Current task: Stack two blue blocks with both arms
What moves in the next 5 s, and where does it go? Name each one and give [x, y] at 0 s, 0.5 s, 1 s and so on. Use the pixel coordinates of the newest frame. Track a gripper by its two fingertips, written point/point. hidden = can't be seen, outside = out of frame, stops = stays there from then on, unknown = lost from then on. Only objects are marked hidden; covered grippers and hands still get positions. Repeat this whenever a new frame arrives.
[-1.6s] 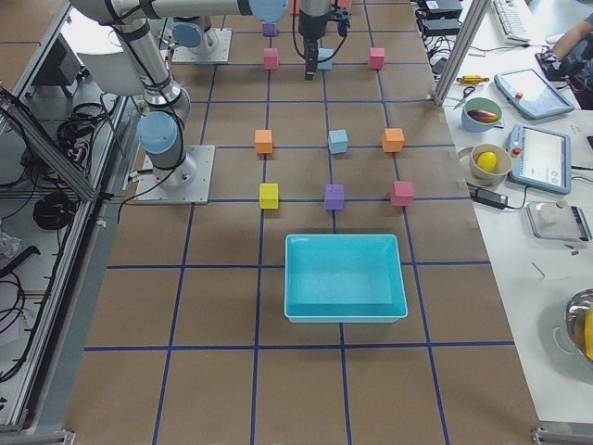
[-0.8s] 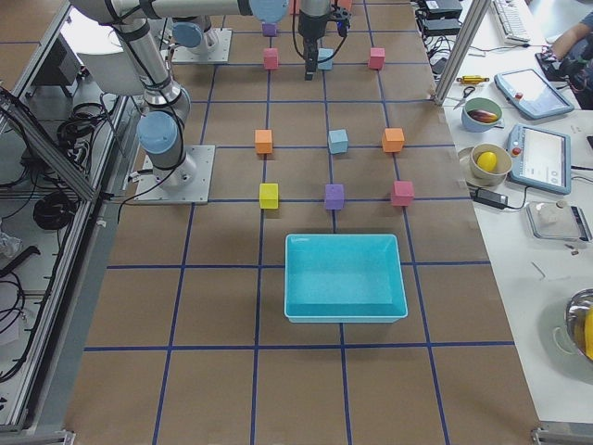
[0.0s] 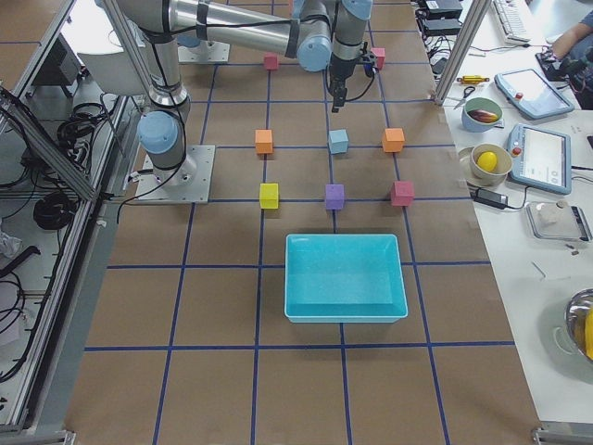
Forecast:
light blue block: [338, 141] [338, 141] [338, 141] [338, 141] [340, 138] [349, 121] [357, 105] [358, 100] [355, 98] stops
light blue block: hidden hidden [324, 58] [324, 58] [325, 56] [328, 46] [332, 36] [333, 34] [333, 36] [333, 37] [337, 43]
left gripper: [335, 112]/[335, 102] [344, 129]/[343, 119] [352, 145]/[350, 134] [346, 147]/[344, 136] [343, 145]/[342, 135] [351, 127]/[350, 118] [359, 109]/[358, 101] [360, 104]/[359, 95] [357, 103]/[356, 94] [355, 101]/[354, 92] [355, 97]/[354, 88]
right gripper: outside outside [329, 51]/[328, 43] [327, 57]/[326, 49] [327, 60]/[326, 52] [330, 50]/[329, 42] [333, 40]/[332, 32] [334, 38]/[333, 31] [334, 39]/[333, 32] [334, 41]/[333, 33] [339, 46]/[338, 39]

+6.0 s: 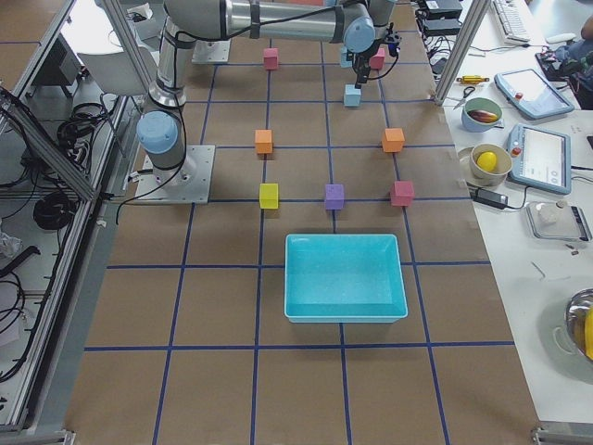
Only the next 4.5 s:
light blue block: [347, 57] [358, 68] [356, 74] [354, 79] stops
left gripper: [359, 88]/[358, 79] [331, 97]/[331, 87] [321, 92]/[321, 83] [312, 87]/[312, 78] stops
right gripper: [350, 60]/[348, 53] [360, 71]/[359, 64] [359, 78]/[358, 70] [356, 84]/[355, 75] [356, 86]/[355, 77] [358, 86]/[356, 76] [360, 84]/[356, 74] outside outside outside

